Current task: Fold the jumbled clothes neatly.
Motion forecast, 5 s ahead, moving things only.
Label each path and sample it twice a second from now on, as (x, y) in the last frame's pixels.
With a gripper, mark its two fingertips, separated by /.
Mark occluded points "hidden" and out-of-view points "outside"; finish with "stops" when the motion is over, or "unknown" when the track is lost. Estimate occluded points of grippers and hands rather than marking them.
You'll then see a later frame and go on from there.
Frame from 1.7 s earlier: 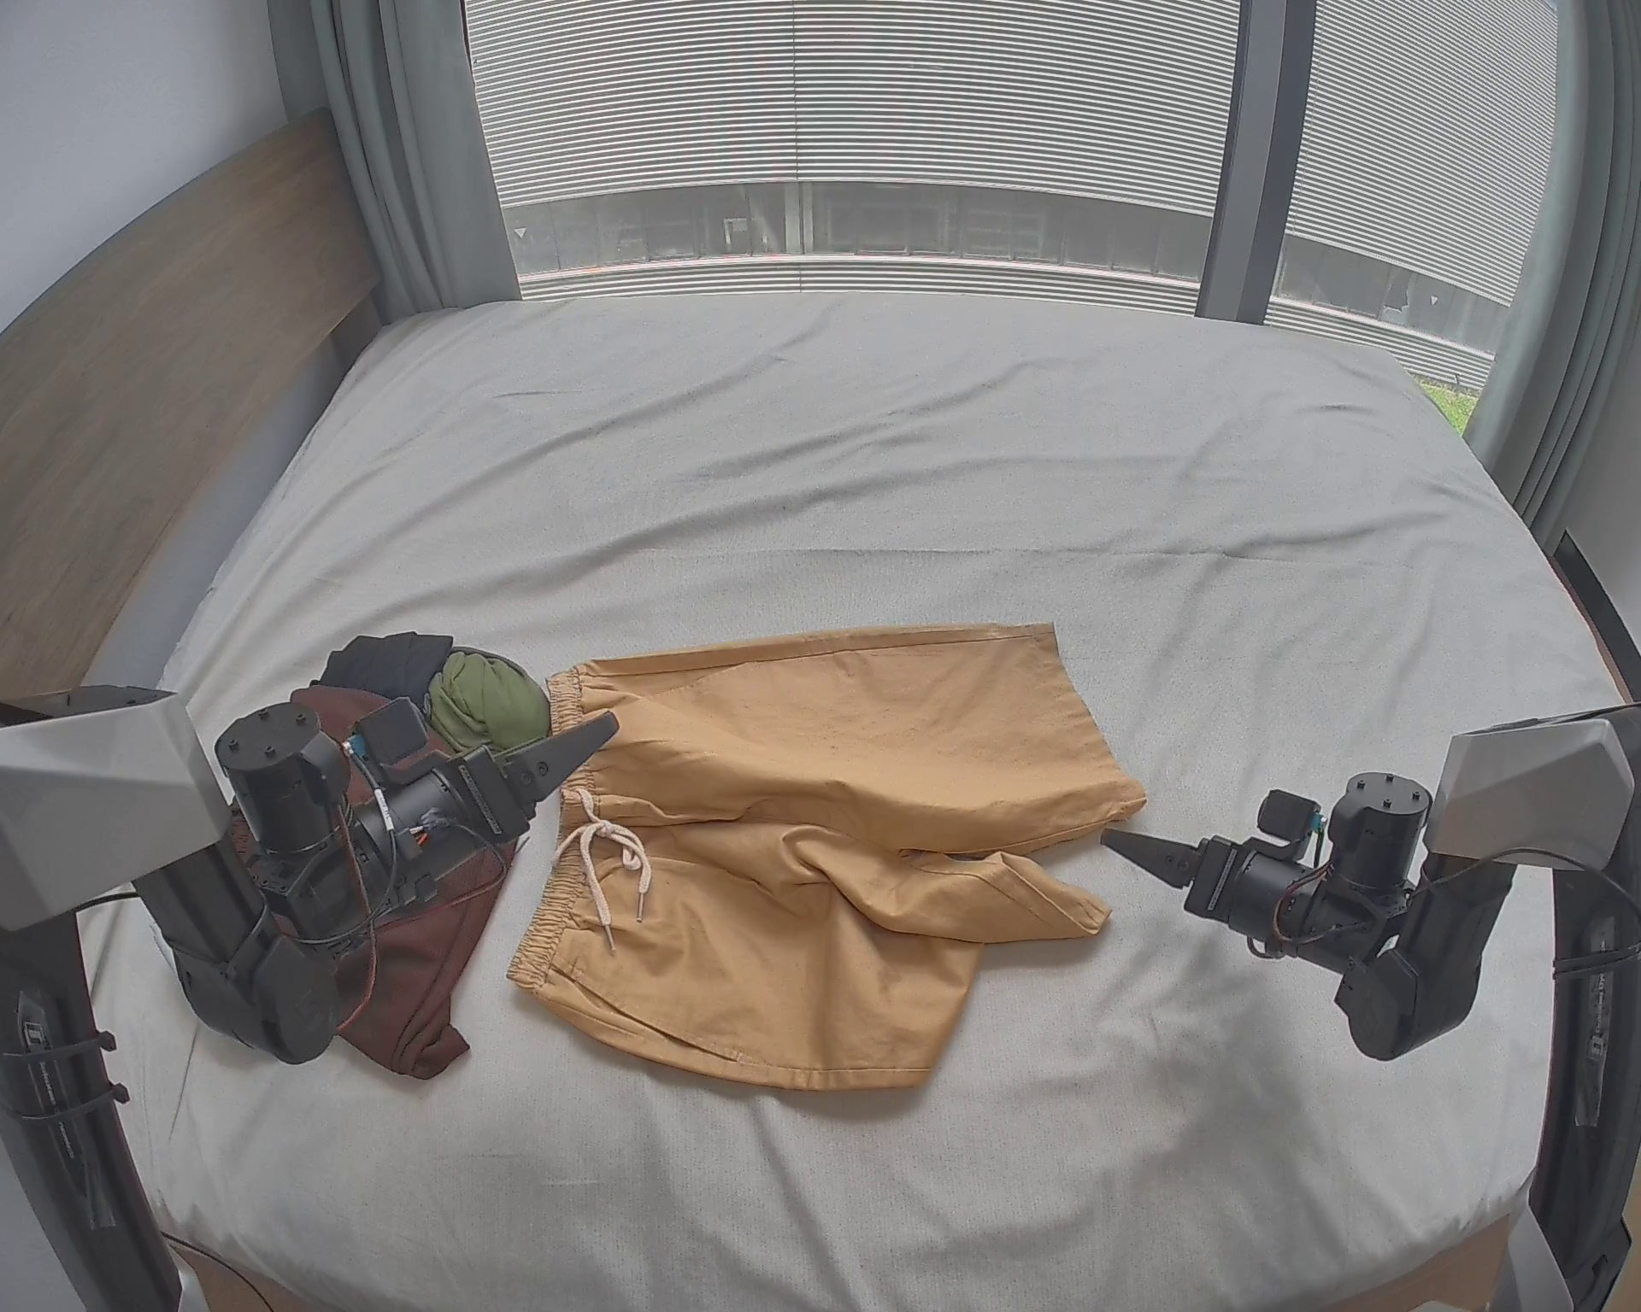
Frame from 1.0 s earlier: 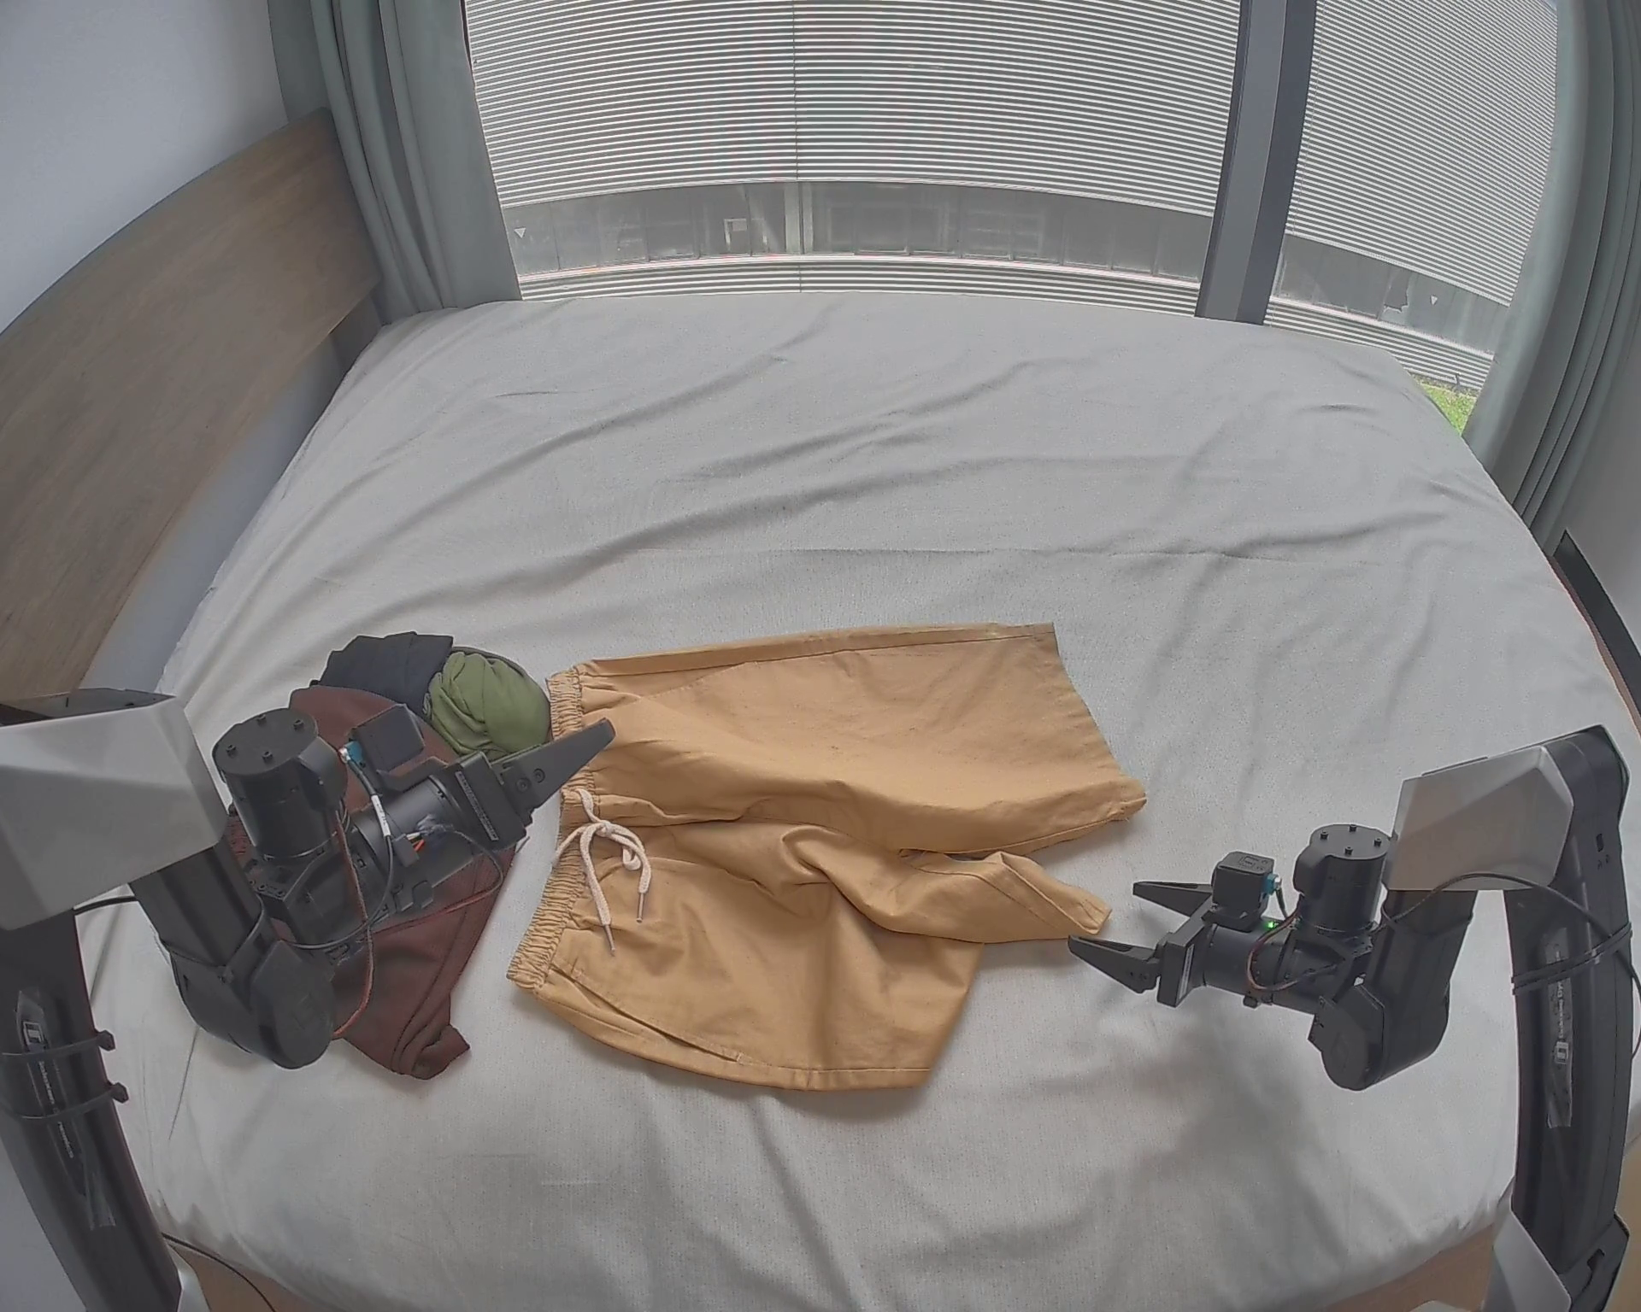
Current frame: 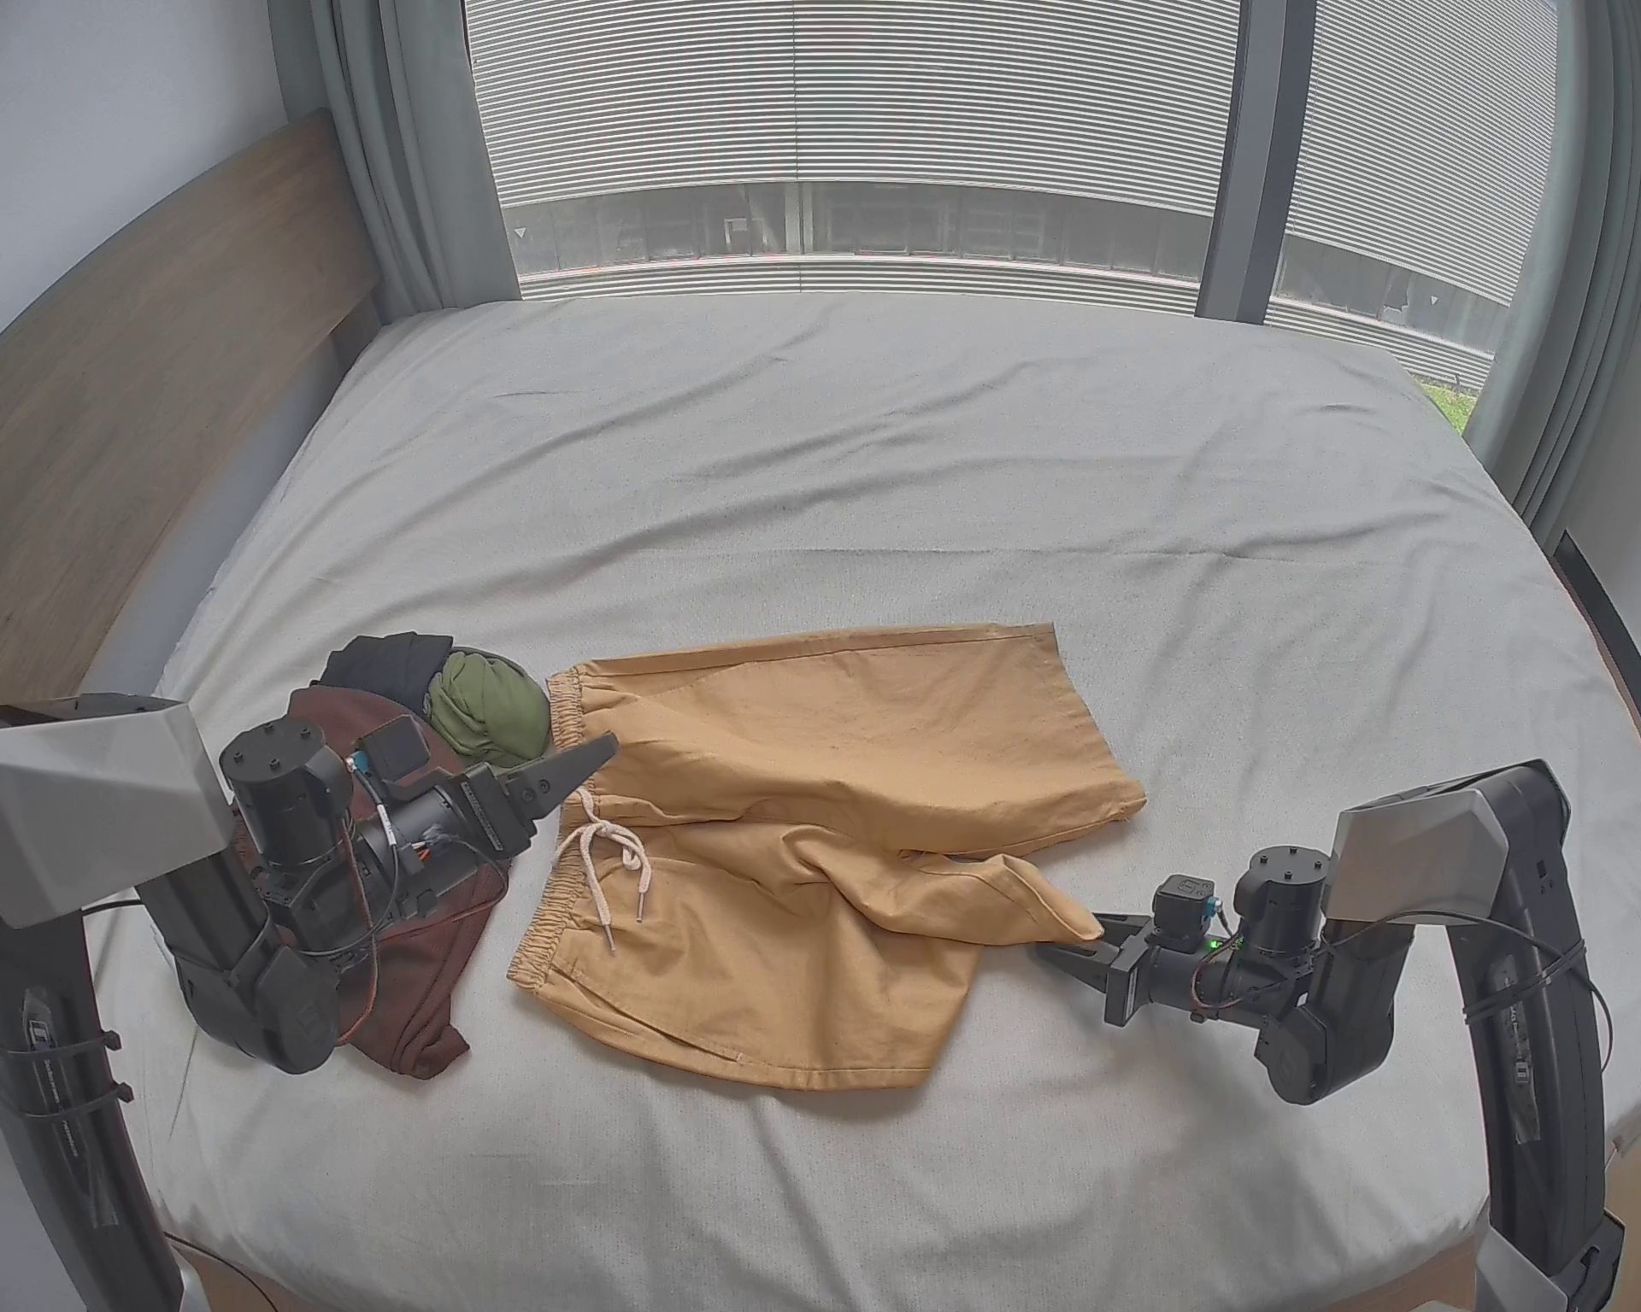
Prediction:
tan drawstring shorts: (815, 843) (815, 843) (819, 844) (823, 846) (832, 850) (843, 856) stops
robot's left gripper: (544, 761)/(609, 741) (547, 771)/(613, 751) (548, 773)/(614, 753) (548, 775)/(614, 756) (538, 767)/(604, 747) (535, 765)/(601, 744) (539, 776)/(604, 755) (542, 786)/(608, 765) (542, 788)/(608, 768) (537, 816)/(604, 796) (499, 914)/(575, 910)
robot's right gripper: (1040, 939)/(1068, 914) (1044, 946)/(1047, 943) (1048, 930)/(1051, 927) (1064, 888)/(1067, 885) (1078, 842)/(1081, 839) (1096, 786)/(1099, 784) (1117, 831)/(1120, 830) (1139, 848)/(1141, 847) (1145, 837)/(1205, 822) (1141, 871)/(1204, 850) (1123, 955)/(1188, 921)

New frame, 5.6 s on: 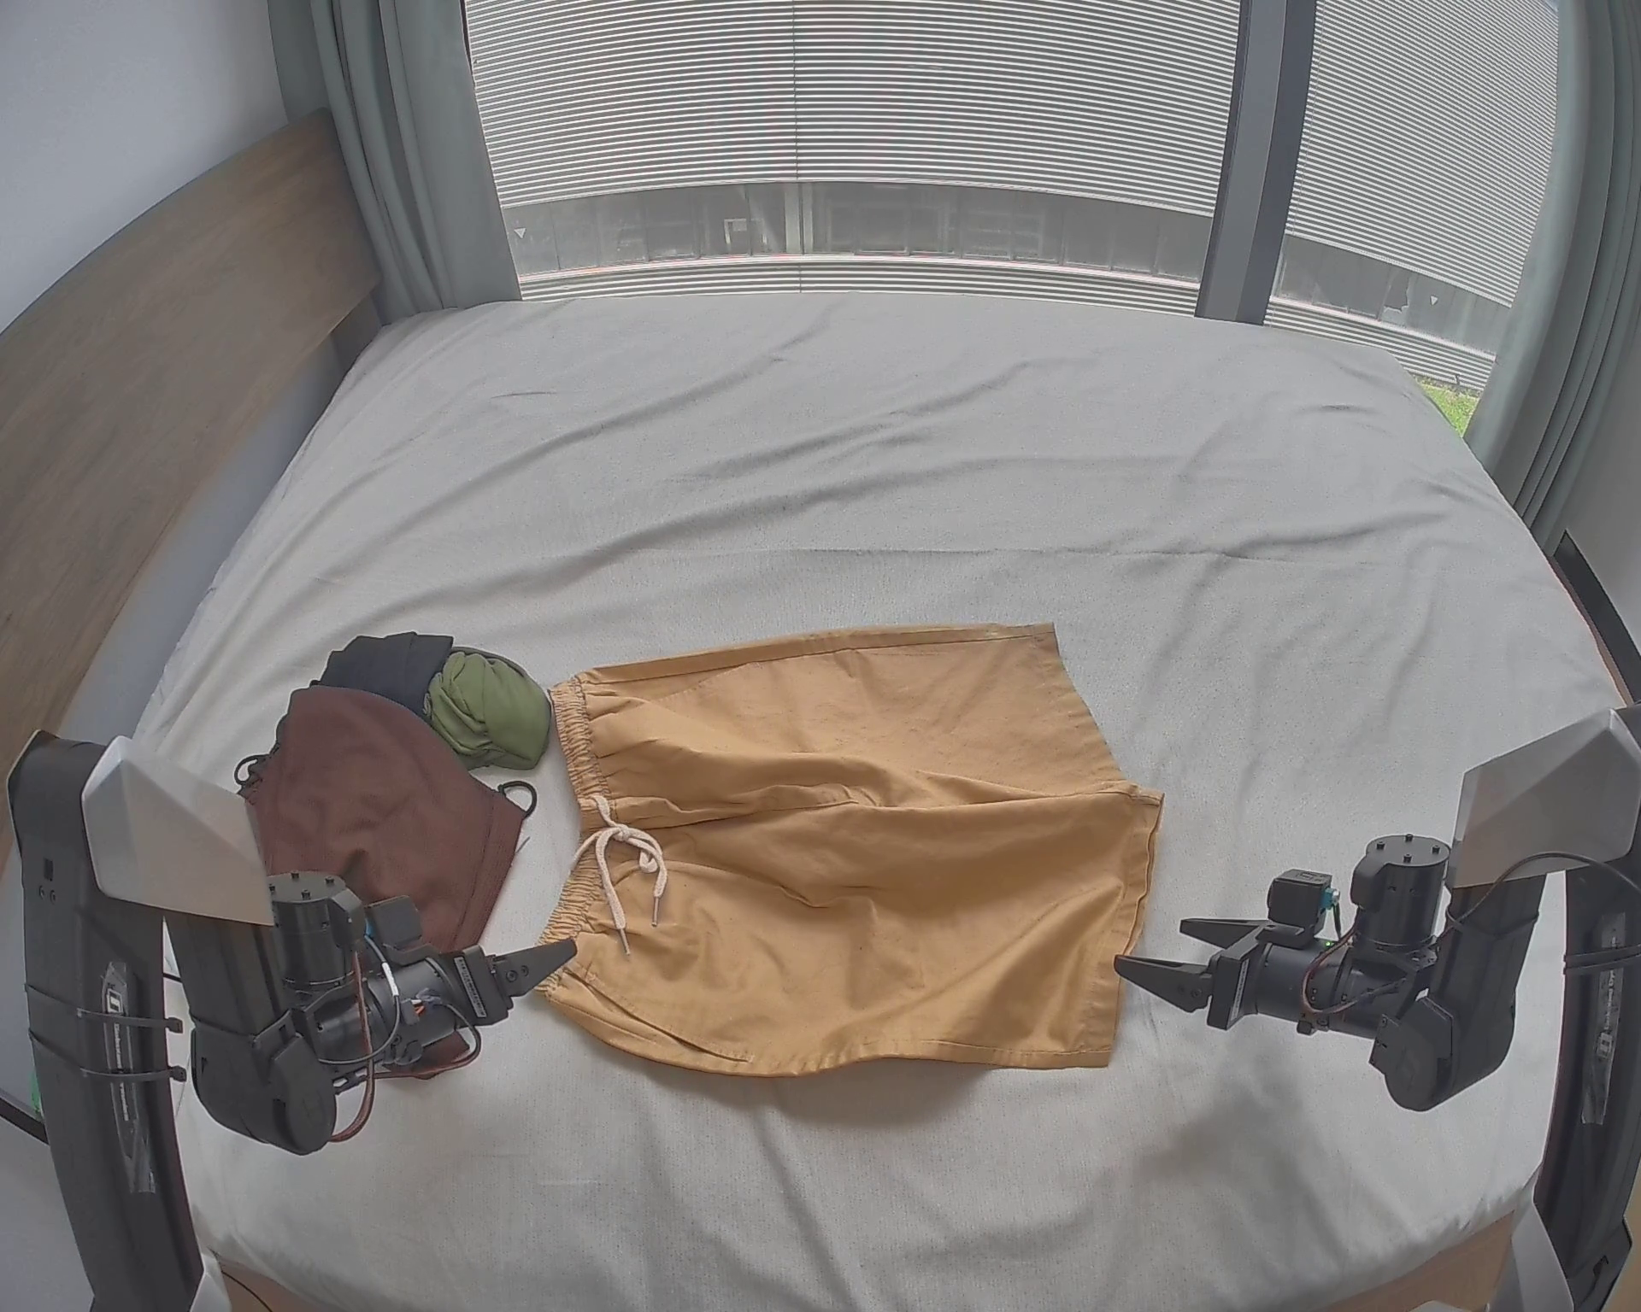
tan drawstring shorts: (849, 853) (849, 853) (849, 853) (849, 853) (849, 853) (849, 853) (849, 853) (849, 853) (855, 872) (865, 901) (867, 920)
robot's left gripper: (495, 956)/(568, 944) (521, 970)/(589, 947) (527, 972)/(596, 950) (542, 962)/(566, 953) (552, 962)/(558, 960) (557, 964)/(563, 962) (556, 963)/(562, 961) (556, 963)/(562, 961) (559, 977)/(564, 975) (549, 1033)/(555, 1032) (545, 1064)/(551, 1064)
robot's right gripper: (1120, 955)/(1185, 921) (1120, 954)/(1185, 920) (1121, 955)/(1186, 920) (1121, 959)/(1186, 924) (1111, 1008)/(1176, 970) (1071, 1057)/(1136, 1017) (1046, 1074)/(1110, 1033) (1080, 1056)/(1083, 1054) (1096, 1066)/(1100, 1063) (1147, 1109)/(1151, 1106) (1157, 1120)/(1161, 1117)

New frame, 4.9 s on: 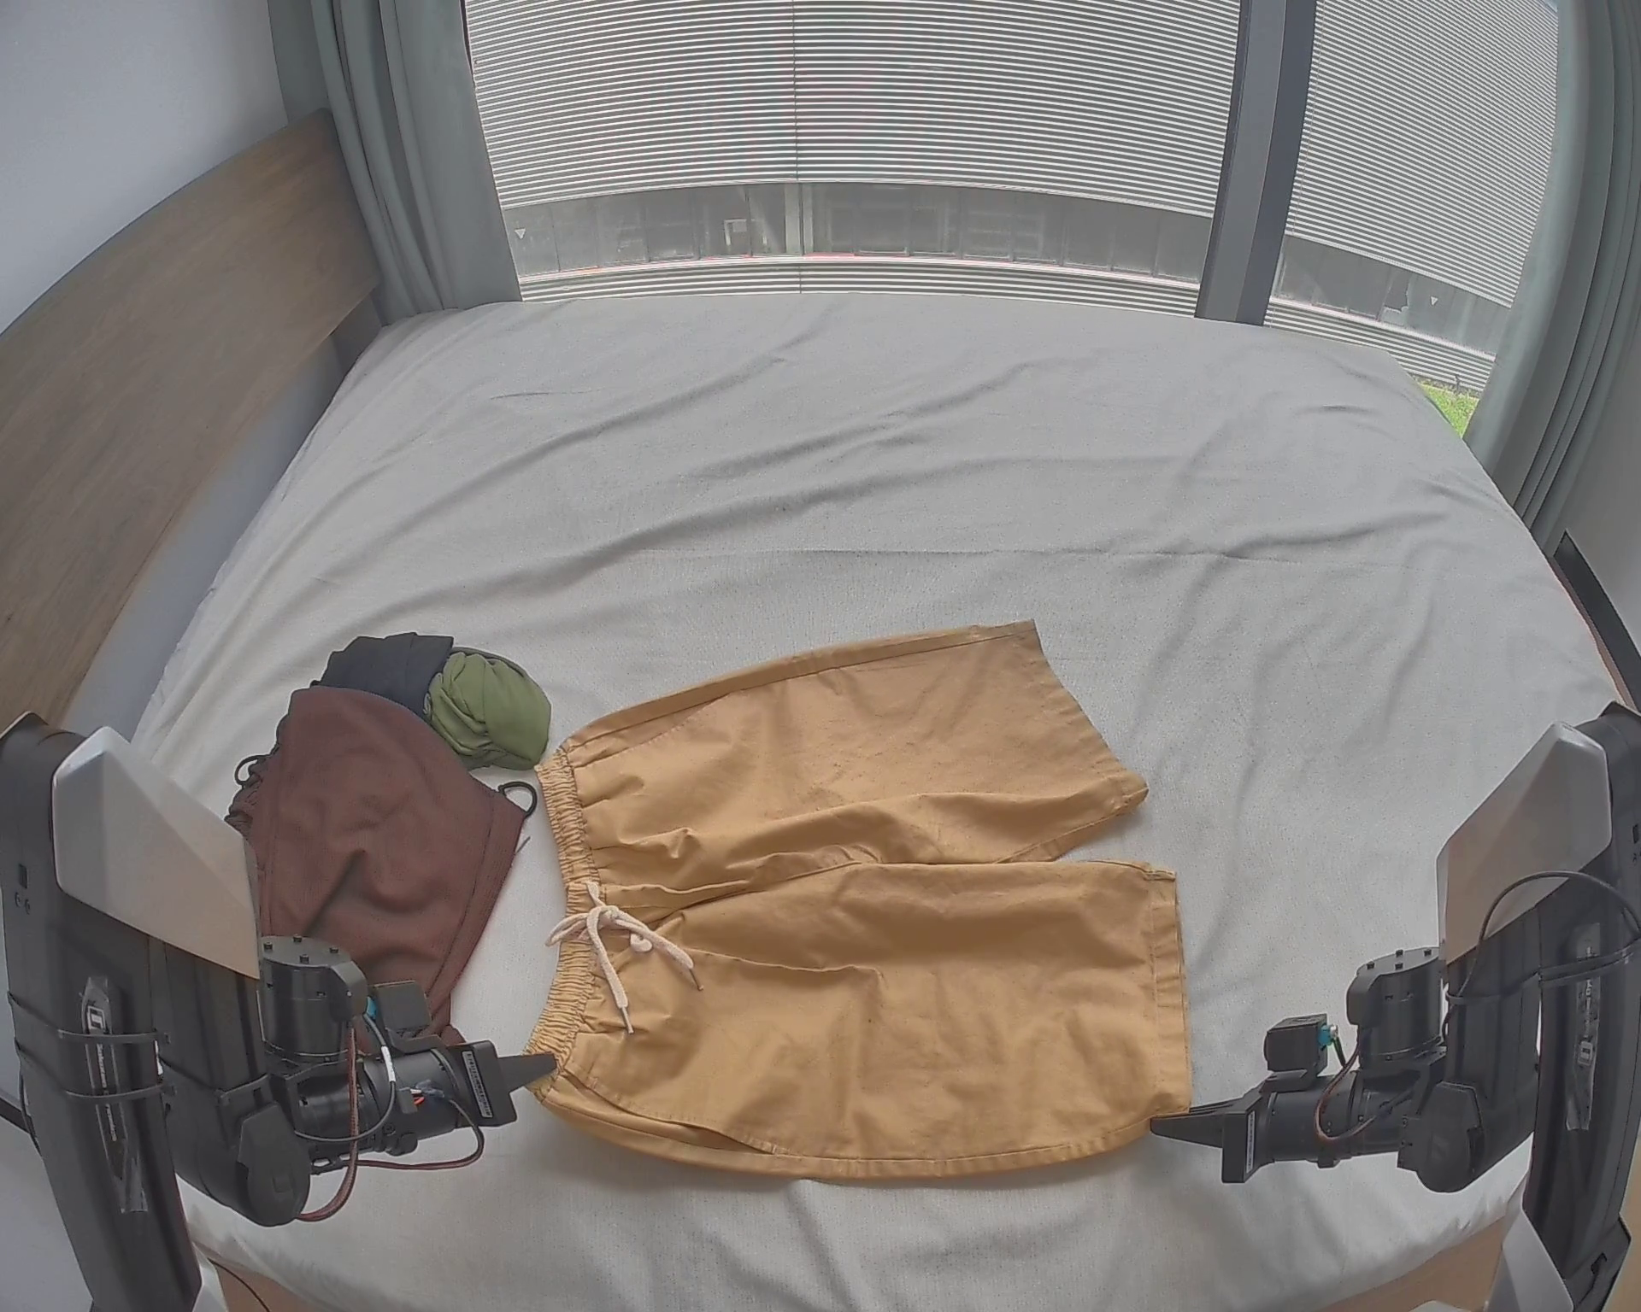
tan drawstring shorts: (867, 917) (867, 933) (867, 930) (867, 925) (867, 905) (867, 882) (869, 857) (873, 834) (876, 817) (878, 801) (879, 789)
robot's left gripper: (545, 1060)/(551, 1060) (544, 1095)/(551, 1095) (543, 1111)/(549, 1111) (533, 1036)/(540, 1036) (541, 970)/(547, 969) (542, 927)/(548, 926) (544, 888)/(550, 885) (539, 873)/(544, 870) (532, 844)/(537, 841) (531, 840)/(536, 837) (527, 832)/(533, 827)
robot's right gripper: (1155, 1120)/(1159, 1117) (1165, 1132)/(1170, 1130) (1173, 1122)/(1177, 1120) (1182, 1086)/(1185, 1084) (1186, 1022)/(1190, 1020) (1191, 970)/(1195, 968) (1200, 884)/(1204, 883) (1190, 796)/(1194, 796) (1167, 726)/(1170, 726) (1150, 668)/(1153, 668) (1131, 611)/(1135, 612)

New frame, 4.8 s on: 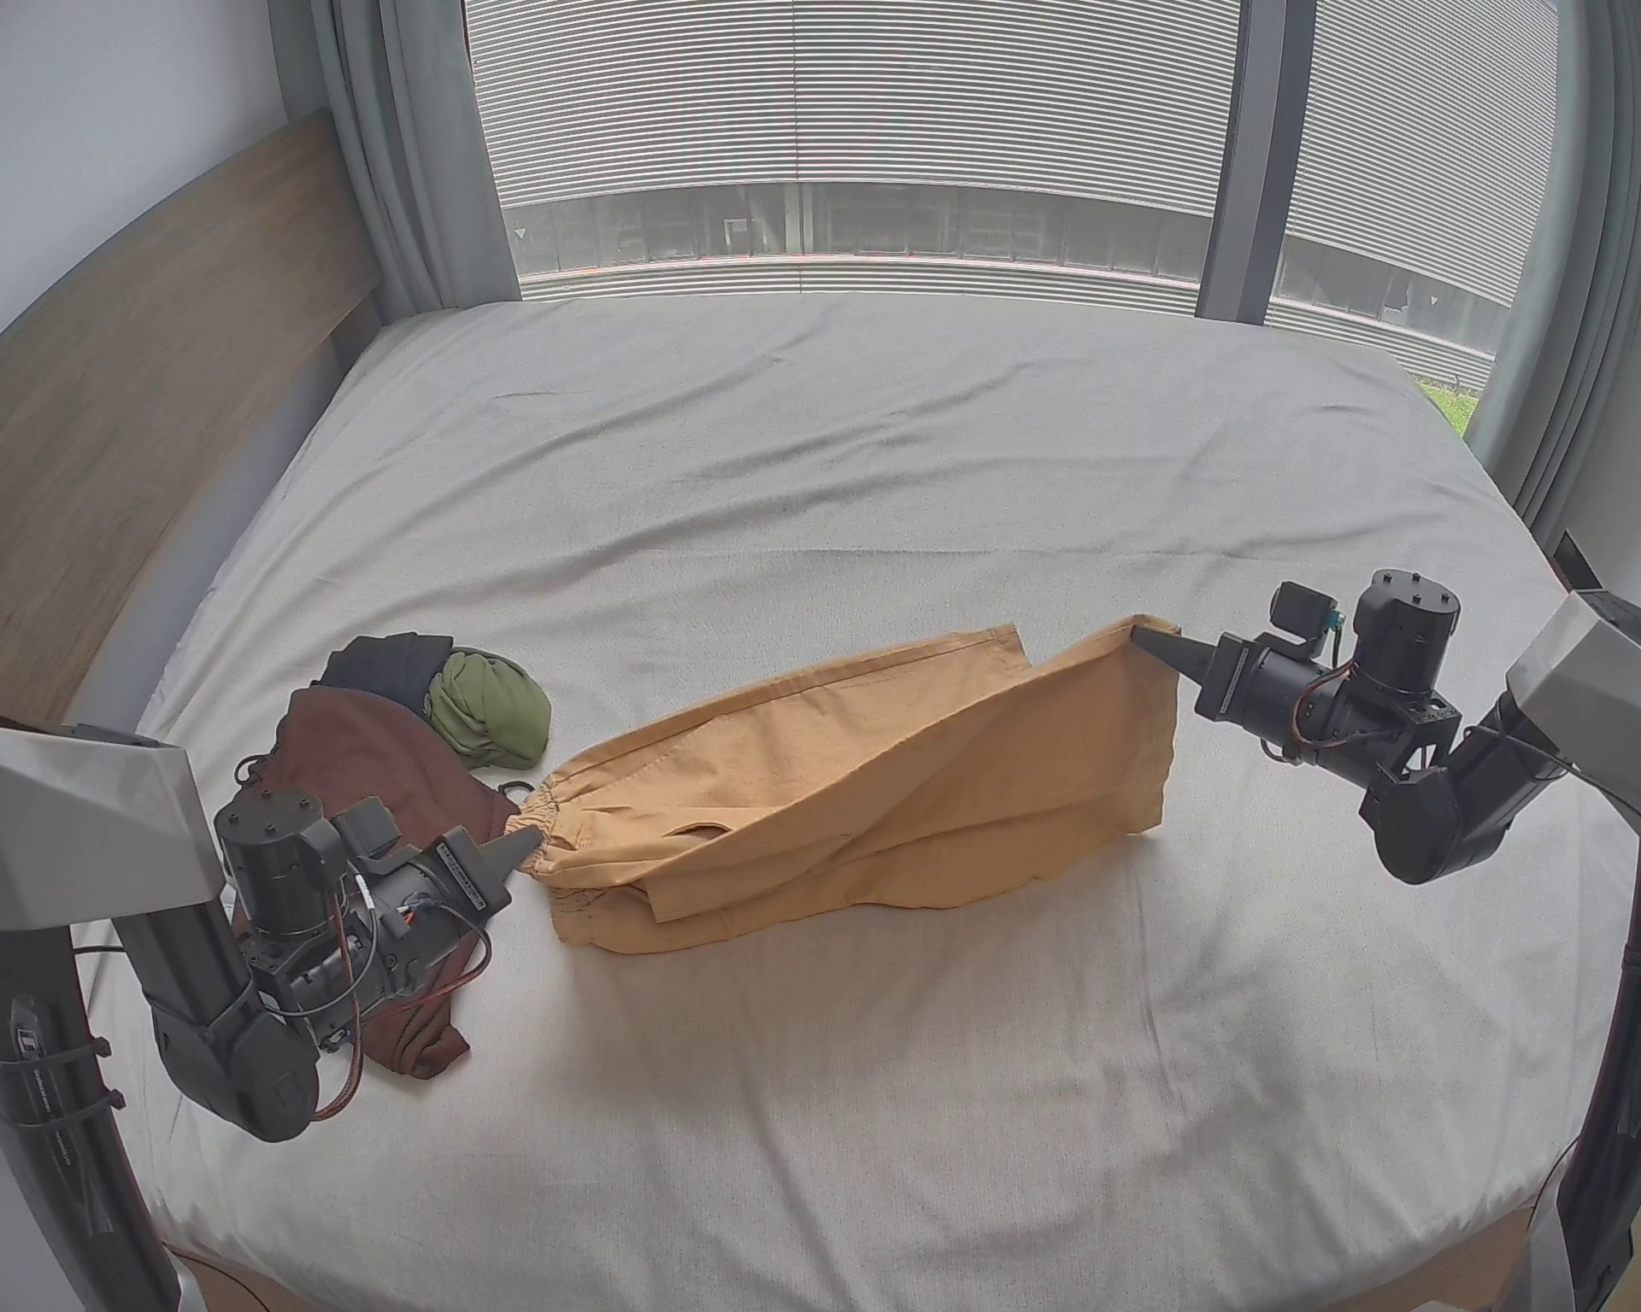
tan drawstring shorts: (879, 792) (878, 785) (877, 778) (875, 775) (871, 774) (867, 776) (855, 780) stops
robot's left gripper: (529, 836)/(534, 832) (524, 828)/(529, 824) (517, 827)/(522, 823) (510, 824)/(515, 819) (504, 817)/(509, 812) (513, 817)/(518, 813) (489, 834)/(536, 789) (463, 823)/(522, 763) (503, 832)/(568, 774) (527, 845)/(599, 794) (530, 848)/(603, 798)
robot's right gripper: (1140, 630)/(1144, 631) (1112, 595)/(1115, 596) (1091, 583)/(1094, 584) (1076, 575)/(1079, 575) (1054, 574)/(1058, 575) (1047, 585)/(1051, 586) (1040, 580)/(1054, 583) (1029, 566)/(1095, 581) (1067, 692)/(1135, 705) (1077, 803)/(1147, 815) (1048, 815)/(1117, 832)

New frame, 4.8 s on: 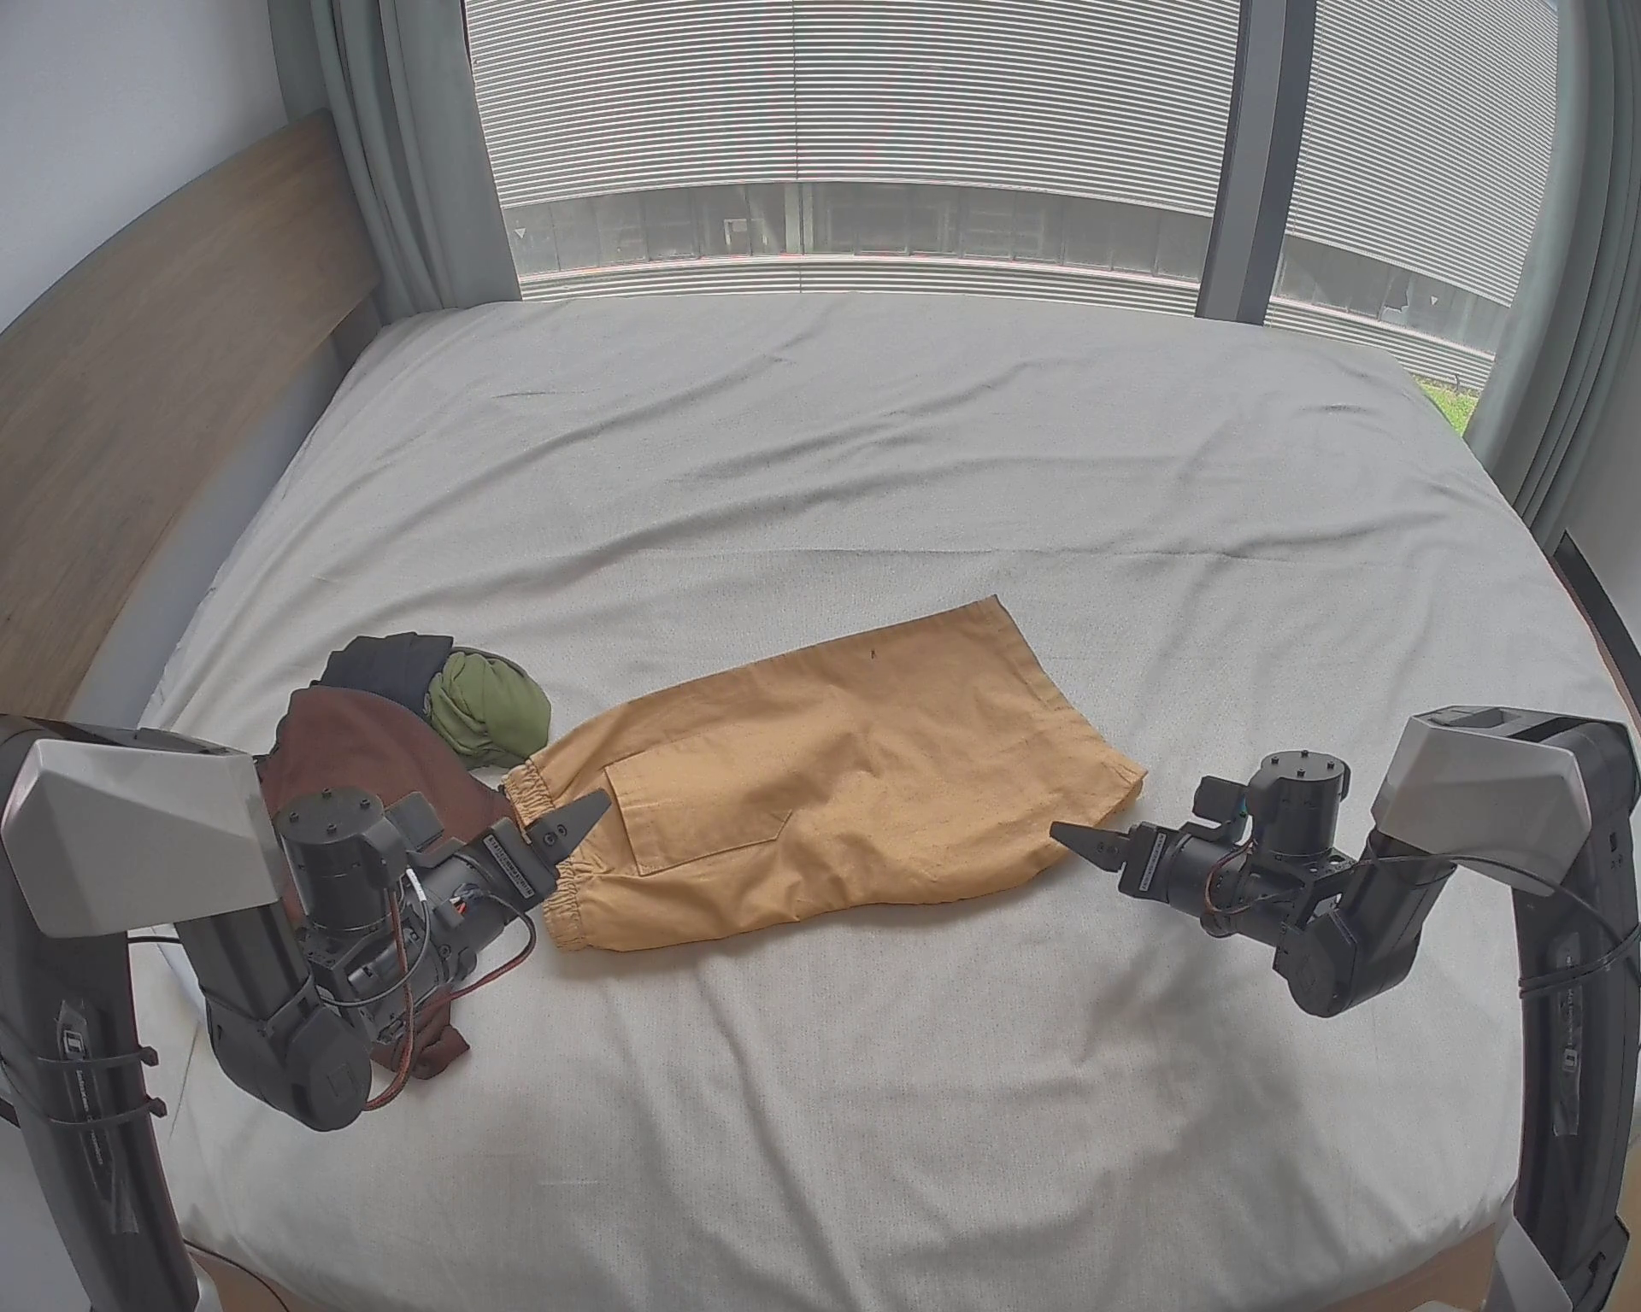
tan drawstring shorts: (844, 784) (844, 784) (844, 784) (844, 784) (848, 790) (871, 824) (901, 863) (928, 896) (938, 910) stops
robot's left gripper: (529, 847)/(602, 797) (529, 847)/(603, 798) (526, 847)/(599, 797) (526, 847)/(598, 797) (525, 848)/(597, 797) (523, 849)/(595, 798) (522, 848)/(594, 797) (526, 857)/(598, 806) (533, 873)/(606, 824) (553, 908)/(629, 863) (570, 936)/(647, 893)
robot's right gripper: (1058, 822)/(1127, 837) (1019, 813)/(1088, 832) (980, 767)/(1042, 803) (976, 770)/(1039, 807) (1012, 801)/(1016, 803) (1037, 851)/(1041, 853) (1111, 927)/(1116, 928) (1126, 967)/(1134, 969) (1075, 1057)/(1155, 1063) (1049, 1008)/(1125, 1005) (1032, 920)/(1102, 933)

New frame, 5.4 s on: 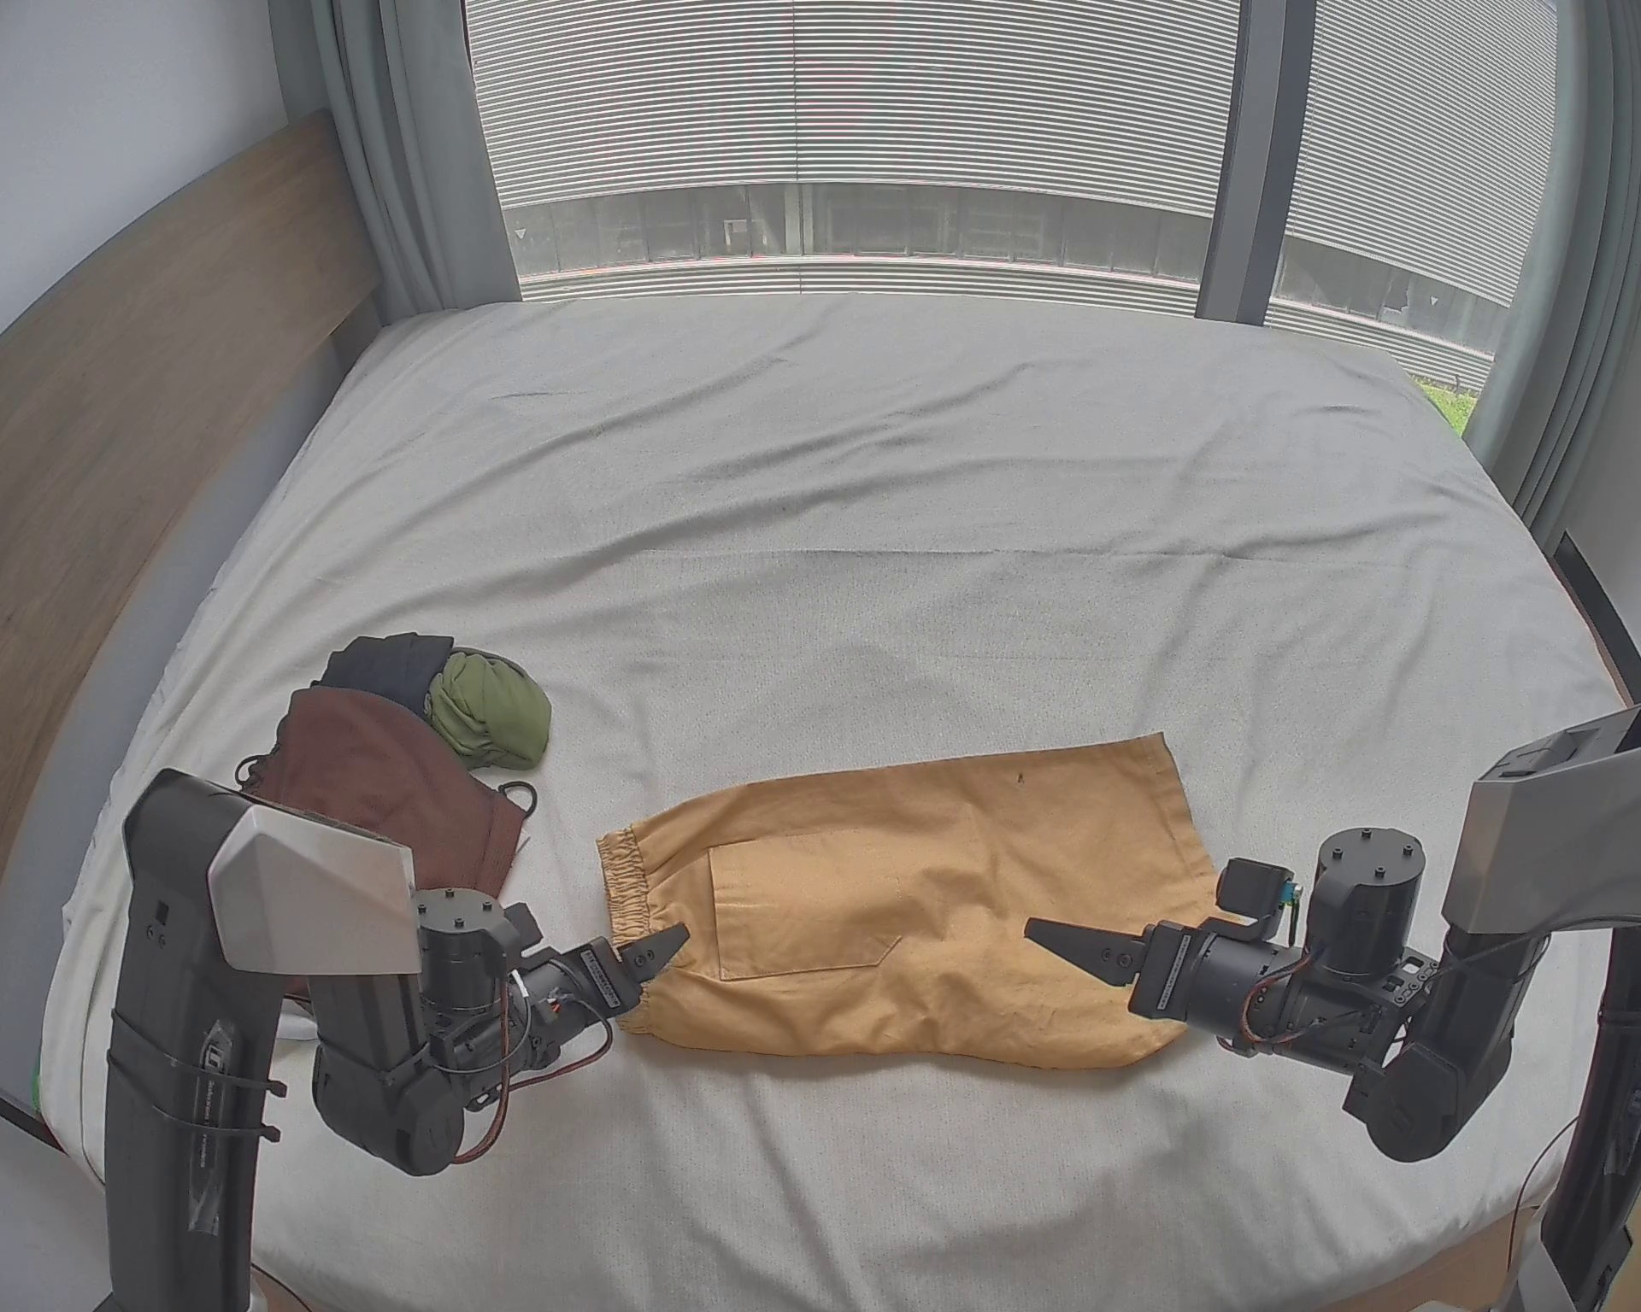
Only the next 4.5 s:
tan drawstring shorts: (938, 910) (938, 910) (938, 910) (905, 921) (863, 934) (820, 948) (803, 946) (842, 944) (882, 942) (905, 940)
robot's left gripper: (600, 960)/(680, 929) (647, 934)/(716, 888) (665, 919)/(724, 875) (674, 932)/(684, 925) (629, 943)/(639, 936) (545, 923)/(554, 916) (541, 898)/(550, 890) (646, 874)/(656, 868) (756, 841)/(767, 834) (847, 828)/(857, 821)
robot's right gripper: (1034, 920)/(1104, 932) (1032, 925)/(1102, 937) (1030, 927)/(1101, 939) (1032, 927)/(1102, 939) (1033, 926)/(1103, 938) (1033, 926)/(1103, 938) (1035, 920)/(1104, 934) (1048, 903)/(1116, 918) (1069, 880)/(1135, 899) (1095, 845)/(1158, 869)

